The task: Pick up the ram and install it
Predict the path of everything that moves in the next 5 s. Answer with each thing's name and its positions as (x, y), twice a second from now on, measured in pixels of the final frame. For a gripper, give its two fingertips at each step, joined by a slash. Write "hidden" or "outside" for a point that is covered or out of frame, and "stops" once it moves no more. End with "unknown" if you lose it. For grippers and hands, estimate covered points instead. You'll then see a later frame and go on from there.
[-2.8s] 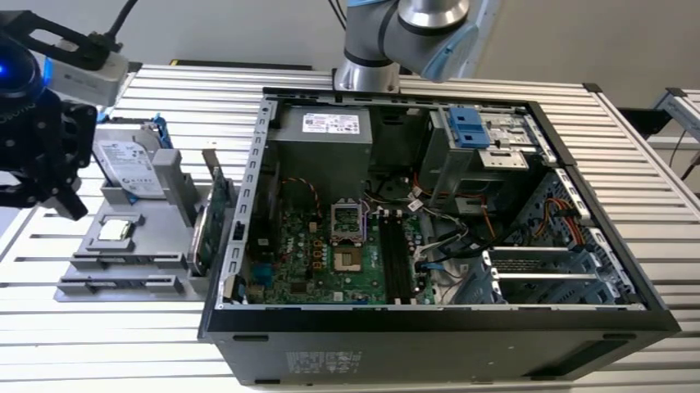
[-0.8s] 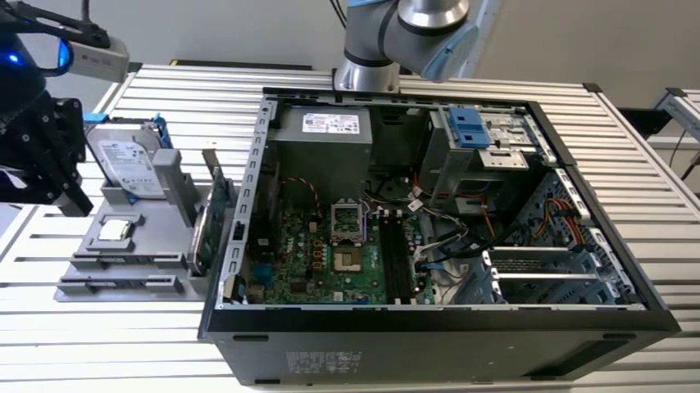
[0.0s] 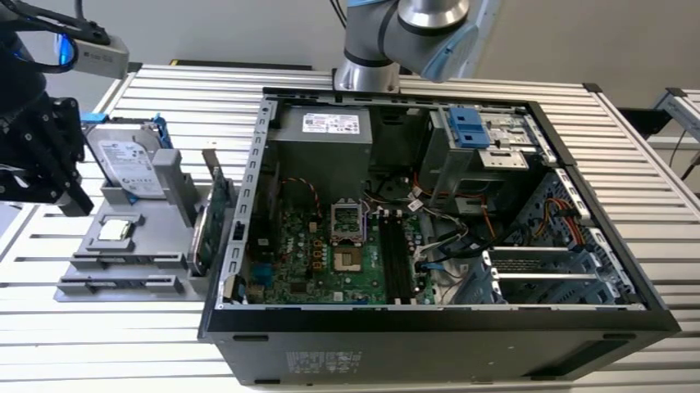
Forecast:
gripper: (82, 211)/(82, 211) (81, 211)/(81, 211) (77, 213)/(77, 213) (80, 216)/(80, 216) (80, 217)/(80, 217) (84, 223)/(84, 223) (87, 227)/(87, 227) (90, 230)/(90, 230) (92, 233)/(92, 233) stops

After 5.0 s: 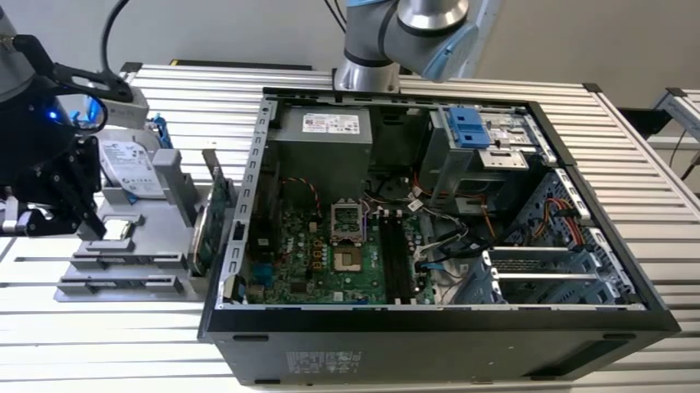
gripper: (95, 236)/(95, 236) (96, 237)/(96, 237) (98, 239)/(98, 239) (99, 240)/(99, 240) (100, 242)/(100, 242) (101, 243)/(101, 243) (102, 244)/(102, 244) stops

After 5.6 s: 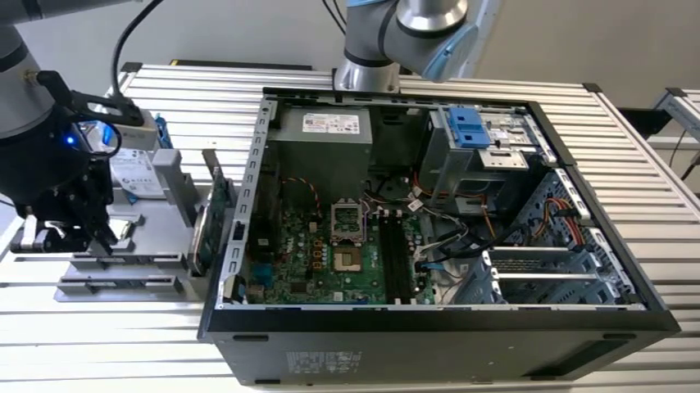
gripper: (115, 212)/(84, 276) (115, 213)/(84, 276) (116, 213)/(85, 277) (116, 214)/(85, 277) (115, 216)/(84, 279) (113, 218)/(83, 281) (114, 221)/(85, 284) (116, 224)/(87, 286) (119, 223)/(91, 284) (121, 225)/(95, 286) (123, 228)/(97, 288)

